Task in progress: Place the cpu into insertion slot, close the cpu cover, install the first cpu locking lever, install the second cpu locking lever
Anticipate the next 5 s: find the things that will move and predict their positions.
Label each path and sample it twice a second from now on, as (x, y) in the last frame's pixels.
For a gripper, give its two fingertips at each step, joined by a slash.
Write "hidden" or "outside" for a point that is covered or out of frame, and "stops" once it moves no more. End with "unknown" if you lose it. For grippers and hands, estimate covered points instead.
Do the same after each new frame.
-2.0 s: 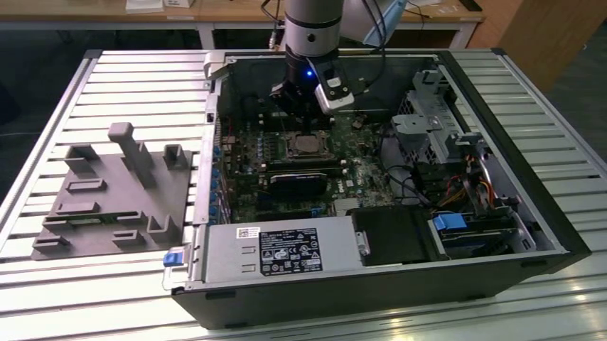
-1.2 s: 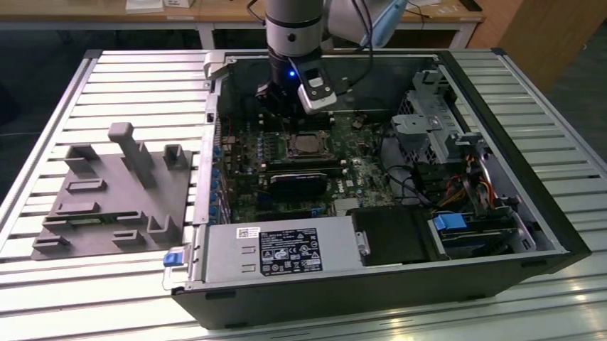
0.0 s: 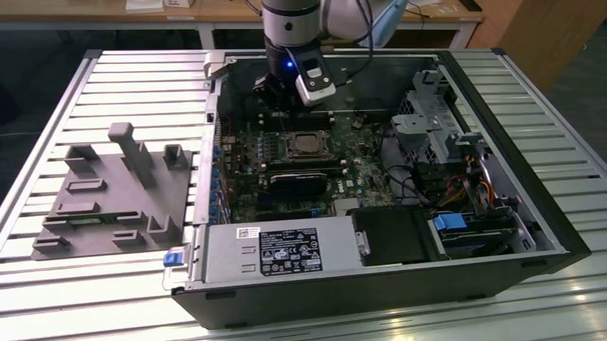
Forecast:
metal cpu locking lever: (283, 123) (283, 123) (283, 123) (283, 123) (283, 123) (283, 123) (283, 123) (283, 123) (290, 124) (297, 124) (302, 124)
gripper: (295, 129)/(295, 129) (288, 129)/(288, 129) (282, 129)/(282, 129) (279, 126)/(279, 126) (276, 124)/(276, 124) (274, 122)/(274, 122) (272, 117)/(272, 117) (272, 114)/(272, 114) (278, 114)/(278, 114) (287, 114)/(287, 114) (296, 113)/(296, 113)

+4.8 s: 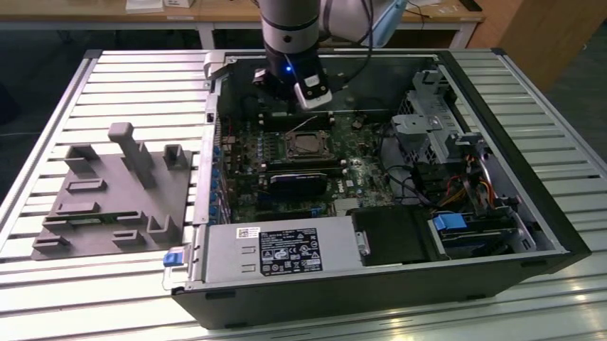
gripper: (293, 114)/(293, 114) (299, 113)/(299, 113) (299, 113)/(299, 113) (301, 114)/(301, 114) (305, 114)/(305, 114) (306, 116)/(306, 116) (307, 118)/(306, 118) (308, 120)/(307, 120) stops

